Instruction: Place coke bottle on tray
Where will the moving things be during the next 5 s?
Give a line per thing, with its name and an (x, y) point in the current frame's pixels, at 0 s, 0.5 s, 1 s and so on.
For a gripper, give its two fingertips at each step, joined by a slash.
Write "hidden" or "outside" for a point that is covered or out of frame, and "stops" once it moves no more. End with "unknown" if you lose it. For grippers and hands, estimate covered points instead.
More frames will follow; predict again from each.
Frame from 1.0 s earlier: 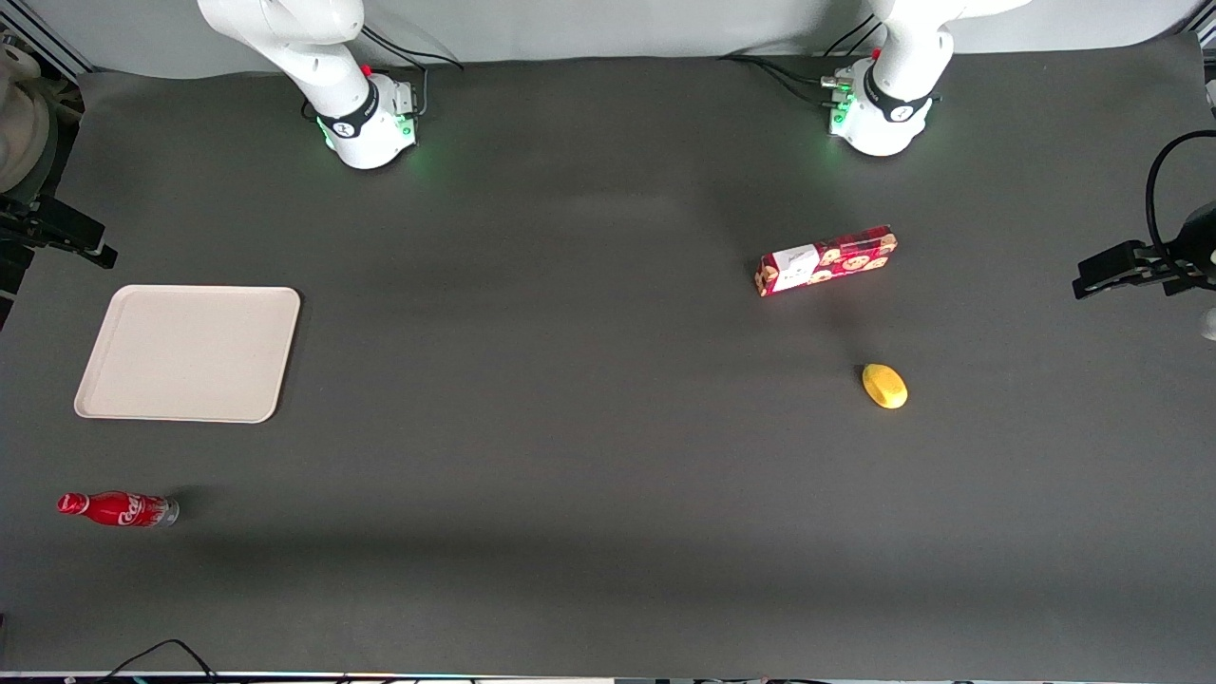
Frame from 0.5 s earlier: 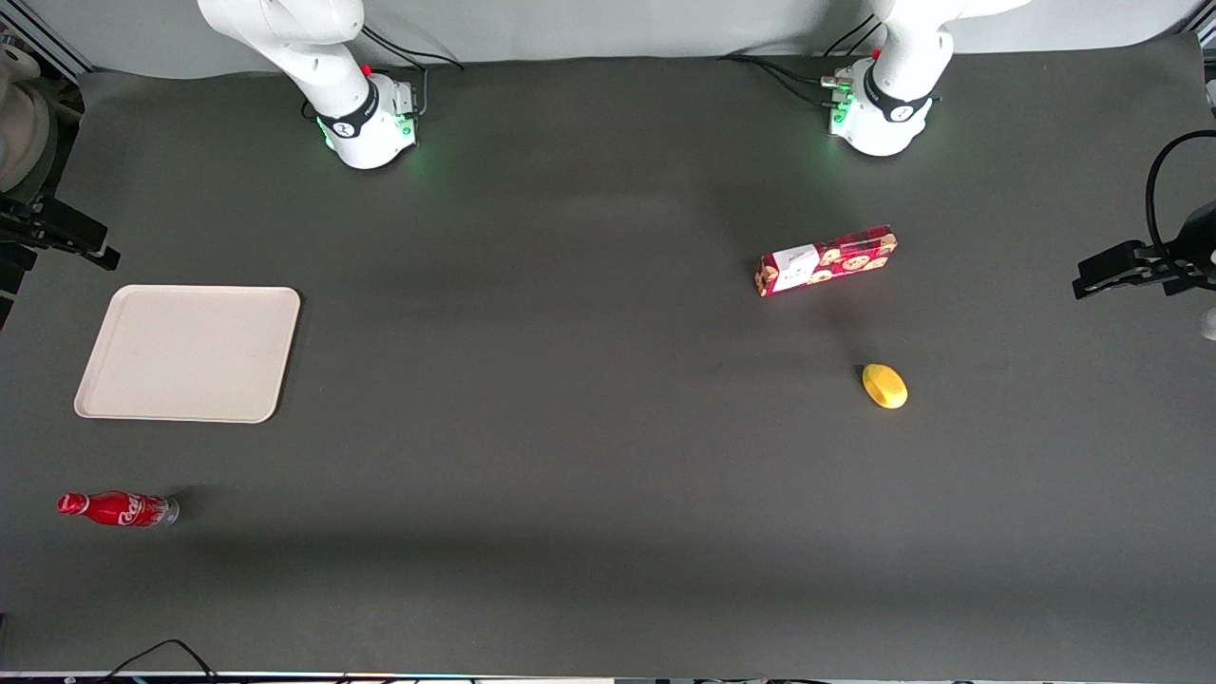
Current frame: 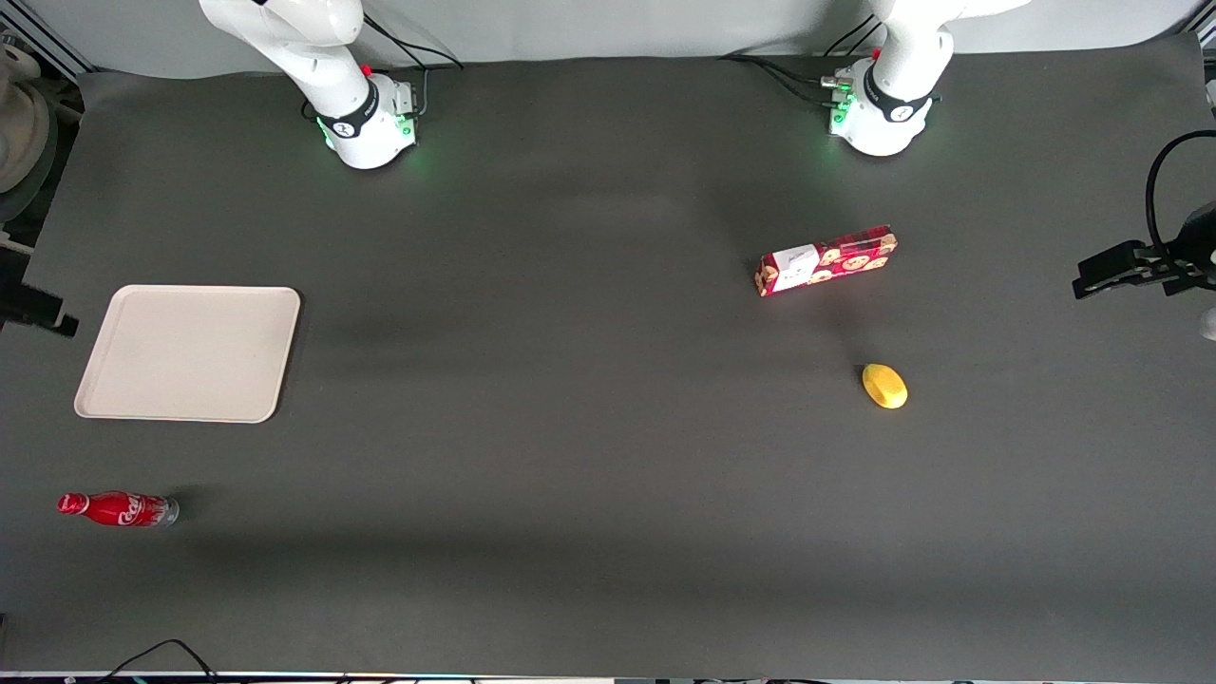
red coke bottle: (122, 509) (122, 509) (122, 509) (122, 509) (122, 509) (122, 509) (121, 508) (102, 485) (39, 410) (25, 340) (64, 334)
gripper: outside/(74, 332) (2, 429)/(74, 420) outside/(66, 474) (28, 508)/(95, 496) (47, 511)/(109, 499) (66, 513)/(108, 505) (82, 514)/(103, 510) (60, 497)/(81, 493) outside outside (11, 330)/(33, 329)

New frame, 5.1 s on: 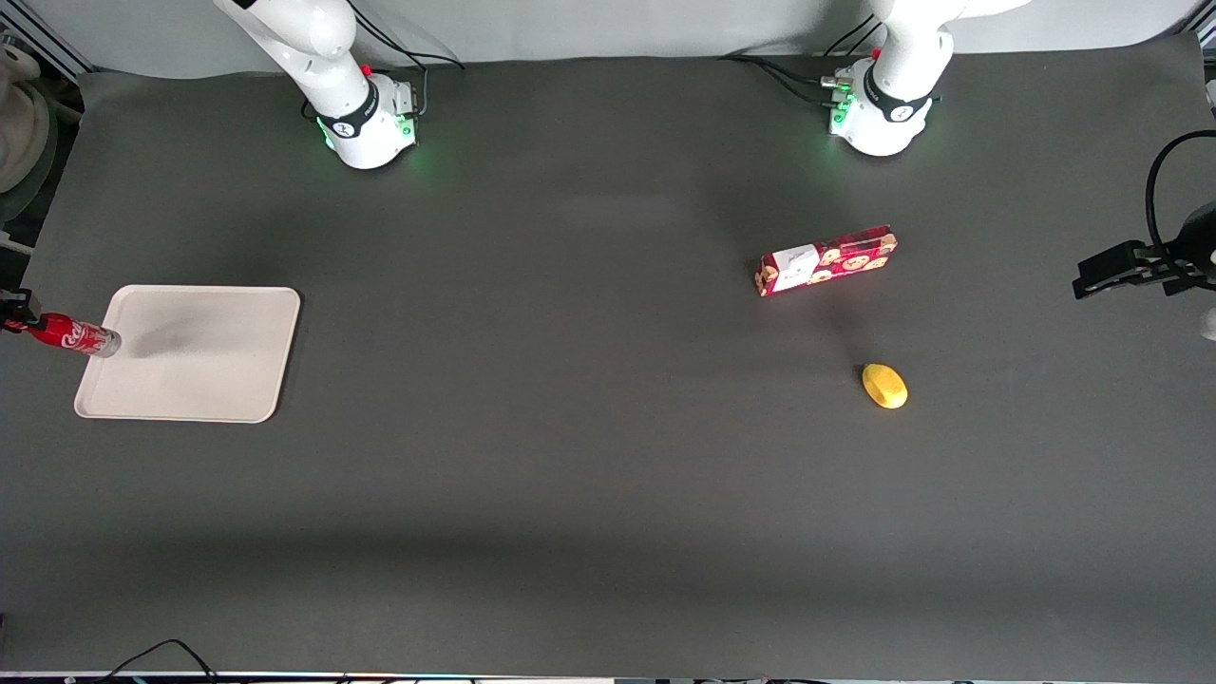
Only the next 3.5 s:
red coke bottle: (72, 334) (81, 335) (90, 336) stops
gripper: (21, 329)/(42, 328) (30, 328)/(51, 326) (49, 331)/(68, 329) (54, 331)/(73, 328) (21, 335)/(75, 326) (7, 340)/(76, 329) (98, 309)/(172, 307) unknown

